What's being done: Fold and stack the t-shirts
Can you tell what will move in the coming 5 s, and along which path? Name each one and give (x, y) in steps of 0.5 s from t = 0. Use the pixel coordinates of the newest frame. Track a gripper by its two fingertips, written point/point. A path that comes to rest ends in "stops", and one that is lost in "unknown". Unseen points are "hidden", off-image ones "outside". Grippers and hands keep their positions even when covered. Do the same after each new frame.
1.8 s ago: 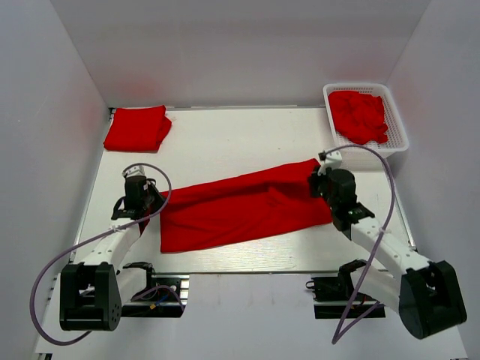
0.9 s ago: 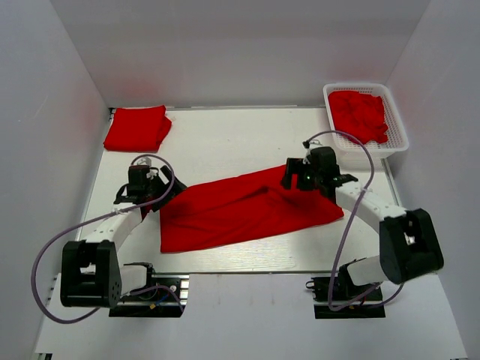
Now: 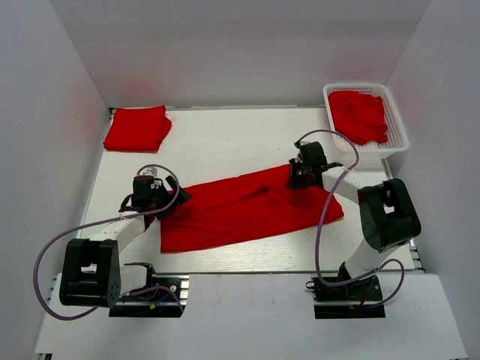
red t-shirt: (251, 208) (251, 208) (250, 209) (248, 210) (247, 211) (244, 212) (241, 212) (241, 212) (241, 212) (241, 212) (237, 204)
robot's left gripper: (174, 209)/(190, 197) (172, 210)/(189, 199) (172, 210)/(189, 199) (170, 212)/(187, 200) (168, 213)/(186, 201) (164, 214)/(182, 202) (159, 215)/(177, 202) (159, 215)/(177, 202) (157, 214)/(176, 201) (166, 201)/(183, 189) (176, 217)/(193, 207)
robot's right gripper: (288, 185)/(288, 185) (291, 189)/(291, 189) (292, 210)/(295, 210) (286, 207)/(305, 204) (267, 193)/(284, 191) (272, 243)/(287, 238) (266, 214)/(282, 207) (274, 206)/(296, 204) (292, 204)/(315, 207) (265, 199)/(285, 200) (265, 187)/(285, 192)

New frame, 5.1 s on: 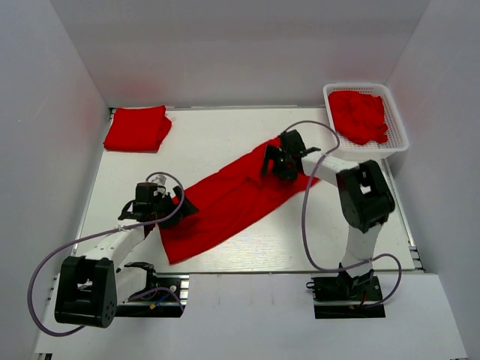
red t-shirt: (235, 201) (228, 197) (229, 193) (231, 189) (237, 180) (248, 170) stops
robot's left gripper: (181, 221)/(198, 211) (206, 248)/(220, 242) (210, 213)/(229, 212) (179, 168)/(203, 163) (165, 162)/(189, 156) (186, 162)/(208, 159) (211, 217)/(230, 218) (215, 227)/(234, 229) (223, 230)/(230, 231) (225, 231)/(225, 231) (225, 230)/(225, 230)
robot's right gripper: (261, 174)/(280, 178) (237, 147)/(252, 148) (239, 148)/(256, 146) (233, 177)/(252, 174) (241, 155)/(260, 156) (247, 151)/(264, 148) (274, 201)/(293, 200) (275, 227)/(292, 228) (279, 232)/(282, 232) (280, 230)/(280, 230) (281, 226)/(281, 226)

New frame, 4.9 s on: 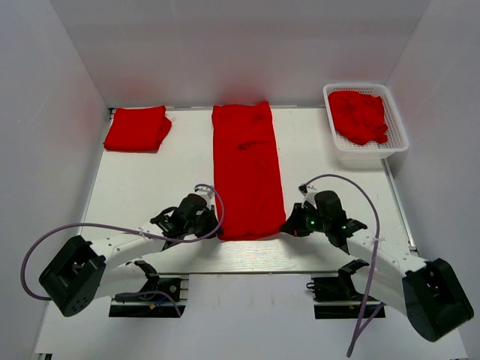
red t-shirt: (247, 173) (247, 162) (246, 154) (244, 149) (244, 147) stops
robot's left gripper: (223, 232)/(223, 232) (228, 204)/(228, 204) (218, 177)/(218, 177) (219, 157)/(219, 157) (214, 152)/(214, 152) (215, 151)/(215, 151) (195, 115)/(213, 106) (197, 156)/(216, 151) (193, 184)/(212, 179) (191, 189)/(210, 184) (193, 189)/(212, 184)
robot's right gripper: (280, 228)/(280, 228) (281, 208)/(281, 208) (277, 174)/(277, 174) (273, 154)/(273, 154) (273, 146)/(273, 146) (271, 145)/(271, 145) (262, 116)/(278, 121) (247, 146)/(263, 142) (233, 170)/(247, 165) (228, 162)/(242, 156) (221, 138)/(236, 133)

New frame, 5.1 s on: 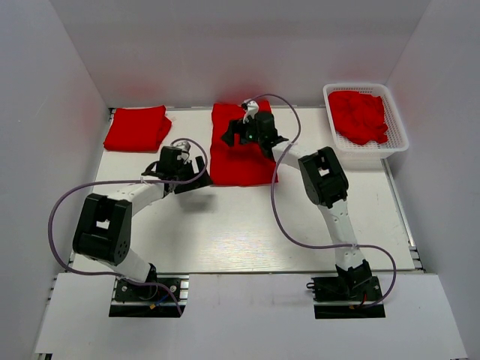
red t-shirt: (243, 145) (243, 145) (243, 145) (243, 145) (243, 149) (247, 169) (248, 176) (250, 171) (250, 166) stops
robot's left gripper: (193, 187)/(212, 182) (195, 173)/(214, 170) (202, 180)/(220, 177) (209, 180)/(217, 180) (215, 182)/(215, 182) (216, 197)/(216, 197) (217, 191)/(217, 191) (214, 156)/(214, 156) (215, 144)/(215, 144) (215, 146)/(215, 146) (203, 144)/(221, 137)
robot's right gripper: (222, 136)/(237, 131) (253, 131)/(272, 132) (267, 176)/(285, 179) (268, 182)/(280, 184) (273, 182)/(273, 182) (284, 202)/(284, 202) (291, 199)/(291, 199) (293, 162)/(293, 162) (288, 146)/(288, 146) (283, 145)/(283, 145) (273, 136)/(290, 138)

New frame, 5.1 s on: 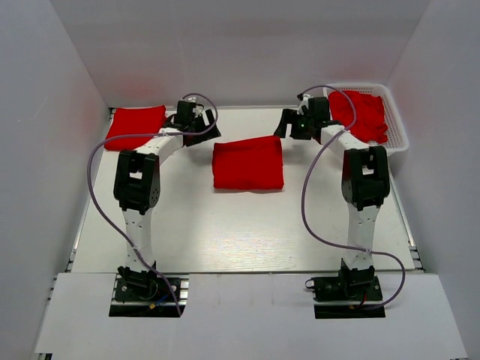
red t-shirt: (248, 164) (248, 164) (246, 163) (245, 160) (245, 160) (245, 160) (245, 160) (245, 160) (245, 160) (242, 160) (219, 151)
robot's left gripper: (202, 141)/(220, 135) (221, 139)/(238, 138) (226, 147)/(240, 146) (224, 142)/(237, 141) (225, 129)/(239, 132) (224, 182)/(237, 183) (214, 162)/(231, 164) (204, 155)/(224, 156) (211, 160)/(226, 162) (222, 158)/(222, 158) (202, 133)/(202, 133)
robot's right gripper: (274, 134)/(291, 136) (266, 137)/(281, 137) (258, 144)/(271, 145) (262, 142)/(275, 144) (266, 132)/(280, 130) (257, 172)/(268, 175) (262, 158)/(276, 158) (279, 156)/(298, 156) (286, 166)/(306, 166) (289, 171)/(309, 172) (286, 166)/(306, 167)

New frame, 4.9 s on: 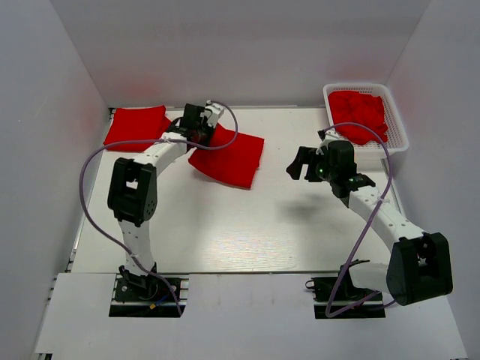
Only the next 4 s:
red t-shirt: (228, 156) (190, 134) (170, 122) (159, 118) (150, 118) (144, 121) (139, 124) stops
robot's left gripper: (208, 143)/(208, 143) (182, 116)/(182, 116) (162, 95)/(162, 95) (148, 92)/(148, 92) (133, 97)/(133, 97) (116, 105)/(116, 105) (97, 112)/(119, 115) (111, 101)/(135, 103) (183, 129)/(205, 129)
robot's right gripper: (288, 169)/(308, 169) (284, 163)/(303, 164) (283, 162)/(302, 163) (280, 161)/(298, 164) (277, 157)/(295, 159) (272, 155)/(290, 157) (269, 154)/(286, 157) (270, 156)/(289, 158) (278, 187)/(299, 187)

